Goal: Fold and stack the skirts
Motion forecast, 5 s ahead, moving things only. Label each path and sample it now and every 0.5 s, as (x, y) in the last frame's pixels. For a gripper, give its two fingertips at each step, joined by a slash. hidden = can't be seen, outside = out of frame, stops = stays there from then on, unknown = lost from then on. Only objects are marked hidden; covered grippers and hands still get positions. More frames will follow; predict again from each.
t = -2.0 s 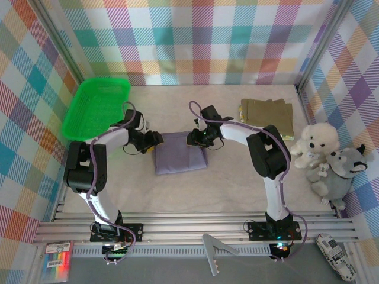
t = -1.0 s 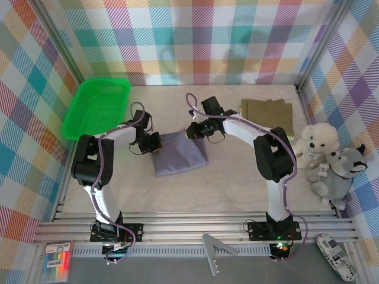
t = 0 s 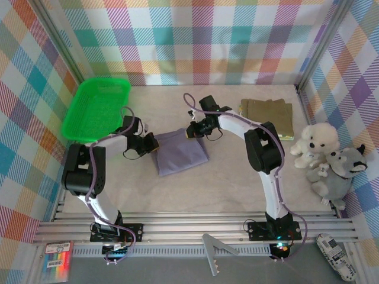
folded purple skirt: (179, 152) (180, 152) (180, 153) (179, 152) (174, 149) (166, 147) (162, 146) (158, 147) (156, 148) (166, 147) (190, 140)
robot's left gripper: (158, 146)/(158, 146) (161, 146)/(161, 146) (160, 150)/(163, 147) (154, 147)/(165, 138) (165, 136)/(177, 125) (153, 143)/(166, 132) (149, 144)/(166, 136) (145, 146)/(162, 139) (144, 146)/(162, 140) (147, 146)/(165, 140) (141, 133)/(158, 121)
robot's right gripper: (188, 136)/(188, 136) (192, 138)/(195, 138) (192, 138)/(195, 139) (189, 135)/(189, 135) (180, 126)/(180, 126) (182, 128)/(191, 129) (181, 135)/(192, 137) (174, 142)/(182, 144) (173, 146)/(175, 146) (179, 145)/(180, 145) (211, 135)/(212, 135)

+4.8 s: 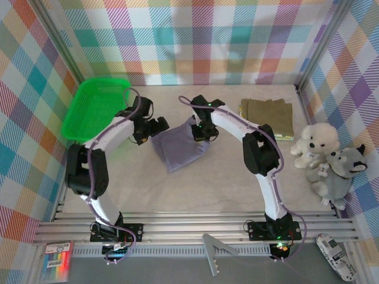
folded purple skirt: (181, 145) (204, 133) (224, 121) (235, 108) (250, 104) (264, 111) (266, 113) (268, 113) (270, 114) stops
robot's left gripper: (147, 139)/(164, 129) (138, 139)/(154, 125) (141, 140)/(156, 127) (143, 143)/(157, 129) (143, 142)/(158, 128) (142, 143)/(157, 130) (140, 143)/(156, 130) (140, 142)/(155, 129) (139, 142)/(155, 129) (138, 142)/(154, 129) (103, 141)/(121, 126)
robot's right gripper: (200, 140)/(200, 140) (225, 129)/(225, 129) (240, 113)/(241, 113) (246, 99)/(247, 98) (260, 93)/(261, 93) (281, 118)/(282, 119) (286, 117)/(286, 117) (287, 120)/(291, 120) (272, 105)/(291, 107) (254, 128)/(272, 124) (264, 108)/(286, 108)

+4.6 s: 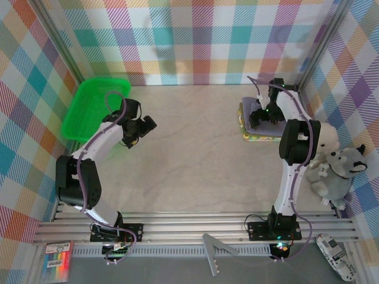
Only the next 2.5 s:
robot's left gripper: (135, 141)/(151, 127) (92, 147)/(110, 132) (92, 167)/(110, 155) (104, 148)/(122, 140) (118, 142)/(137, 138) (117, 142)/(137, 139)
robot's right gripper: (255, 126)/(273, 122) (265, 109)/(287, 110) (253, 139)/(271, 143) (250, 141)/(268, 141) (251, 138)/(270, 138) (251, 137)/(270, 138)

